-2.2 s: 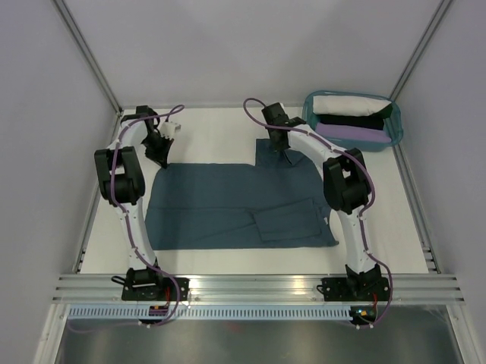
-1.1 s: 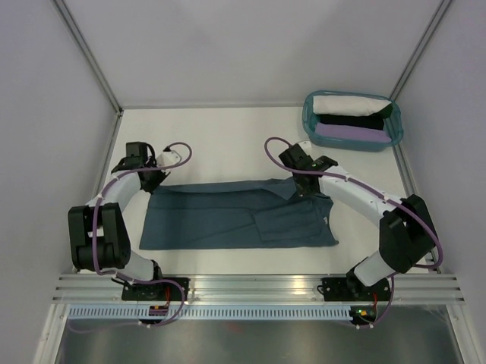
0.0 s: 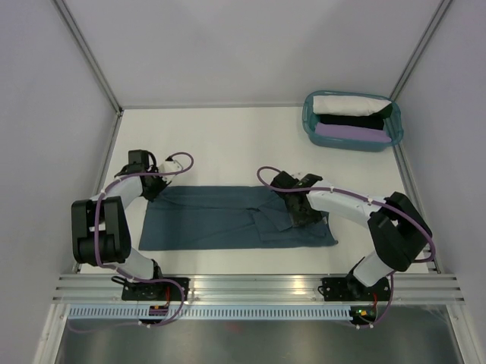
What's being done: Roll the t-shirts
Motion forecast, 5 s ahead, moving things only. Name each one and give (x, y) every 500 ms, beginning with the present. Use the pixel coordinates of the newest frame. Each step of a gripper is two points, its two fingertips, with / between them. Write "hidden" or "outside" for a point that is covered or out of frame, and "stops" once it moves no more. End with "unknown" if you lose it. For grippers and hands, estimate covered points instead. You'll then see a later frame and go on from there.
blue-grey t-shirt: (238, 218) (238, 218) (238, 218) (240, 217) (240, 217) (241, 217) (243, 216) (243, 216) (243, 216) (241, 212) (229, 202)
robot's left gripper: (153, 192)/(156, 195) (138, 185)/(146, 194) (220, 192)/(223, 206) (287, 218)/(287, 233) (286, 220)/(285, 233) (284, 223)/(284, 227) (282, 222)/(282, 222) (277, 230)/(277, 232) (257, 200)/(259, 210) (163, 199)/(170, 203) (160, 218)/(167, 222)
robot's right gripper: (301, 226)/(314, 222) (299, 196)/(305, 196) (301, 215)/(301, 215) (313, 205)/(318, 207) (318, 221)/(324, 224) (321, 223)/(322, 223) (325, 223)/(325, 223) (325, 223)/(326, 223) (323, 195)/(323, 195) (306, 183)/(306, 183) (284, 148)/(284, 148)

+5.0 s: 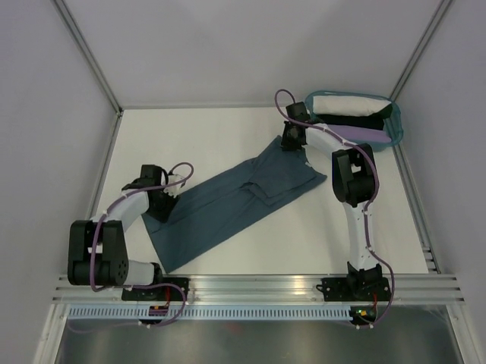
blue-grey t-shirt: (229, 202) (228, 205) (227, 201) (226, 194) stops
robot's left gripper: (160, 216)/(167, 220) (157, 218)/(165, 223) (155, 224)/(163, 229) (164, 228)/(172, 232) (167, 228)/(175, 232) (164, 221)/(173, 226) (161, 212)/(171, 217) (158, 200)/(170, 206) (161, 170)/(172, 175) (168, 165)/(178, 170) (166, 167)/(177, 172)
robot's right gripper: (285, 149)/(285, 149) (305, 157)/(305, 157) (299, 159)/(299, 159) (273, 128)/(273, 128) (274, 131)/(282, 134) (255, 226)/(265, 227) (214, 275)/(225, 264) (217, 274)/(221, 267) (246, 272)/(246, 272) (224, 262)/(237, 249) (214, 264)/(218, 258)

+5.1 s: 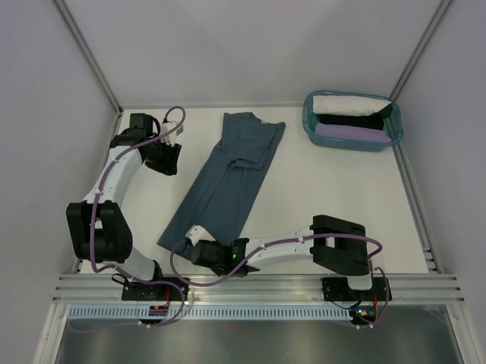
blue-grey t-shirt: (225, 193) (240, 192) (256, 193) (257, 195) (257, 195) (257, 196) (257, 200) stops
robot's left gripper: (166, 168)/(177, 172) (171, 166)/(181, 171) (203, 132)/(211, 135) (205, 133)/(215, 135) (212, 136)/(221, 136) (217, 136)/(217, 136) (217, 135)/(217, 135) (216, 134)/(219, 134) (209, 133)/(216, 132) (202, 131)/(210, 130) (206, 136)/(214, 134)
robot's right gripper: (215, 263)/(218, 259) (256, 264)/(256, 264) (287, 244)/(301, 241) (235, 250)/(246, 243) (228, 264)/(236, 258) (237, 267)/(237, 267) (237, 273)/(237, 273) (234, 280)/(237, 276) (214, 242)/(227, 232) (270, 140)/(279, 141) (264, 130)/(273, 132)

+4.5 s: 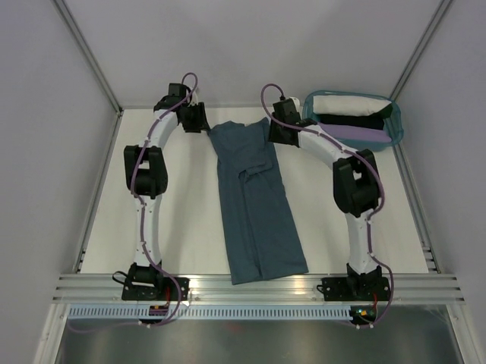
blue-grey t-shirt: (257, 202) (257, 202) (261, 195) stops
robot's left gripper: (202, 131)/(210, 130) (206, 136)/(214, 134) (224, 133)/(224, 133) (225, 121)/(234, 121) (218, 120)/(232, 120) (219, 138)/(228, 138) (229, 159)/(238, 159) (222, 158)/(231, 158) (227, 159)/(232, 159) (233, 159)/(233, 159) (234, 160)/(234, 160)
robot's right gripper: (271, 138)/(280, 140) (264, 129)/(272, 131) (278, 125)/(278, 125) (279, 121)/(285, 125) (282, 106)/(289, 109) (271, 123)/(277, 125) (272, 123)/(276, 124) (274, 124)/(274, 124) (276, 122)/(276, 122) (283, 123)/(283, 123) (284, 126)/(284, 126)

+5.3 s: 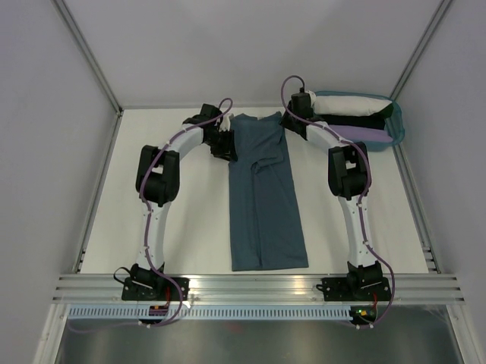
robot's left gripper: (233, 160)/(237, 160) (231, 145)/(238, 145) (230, 148)/(237, 148) (229, 153)/(236, 153) (229, 154)/(236, 154) (229, 154)/(236, 154) (236, 163)/(243, 169) (219, 250)/(218, 265) (232, 263)/(224, 277) (240, 260)/(233, 273) (238, 266)/(238, 266)
robot's right gripper: (281, 121)/(285, 123) (281, 132)/(286, 133) (275, 148)/(280, 149) (273, 151)/(276, 152) (275, 150)/(275, 150) (280, 150)/(280, 150) (305, 187)/(314, 189) (309, 242)/(315, 244) (304, 223)/(309, 223) (308, 260)/(313, 261) (303, 258)/(309, 260)

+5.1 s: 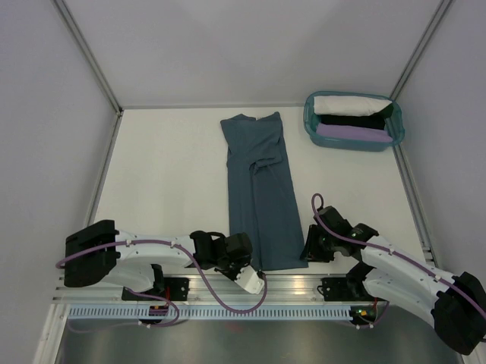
blue-grey t-shirt: (263, 193) (262, 192) (261, 191) (260, 191) (260, 188) (260, 184) (260, 183) stops
robot's left gripper: (238, 266)/(238, 266) (237, 254)/(237, 254) (237, 255)/(237, 255) (240, 260)/(240, 260) (239, 248)/(239, 248) (237, 237)/(237, 237) (235, 233)/(236, 234) (234, 230)/(234, 231) (232, 231)/(233, 232) (231, 225)/(233, 231) (229, 201)/(235, 213)
robot's right gripper: (300, 258)/(306, 260) (297, 259)/(297, 259) (296, 248)/(296, 248) (297, 249)/(297, 249) (296, 243)/(296, 243) (298, 232)/(301, 234) (308, 216)/(308, 216) (294, 220)/(298, 221) (293, 226)/(293, 226) (298, 225)/(298, 225) (301, 215)/(306, 216)

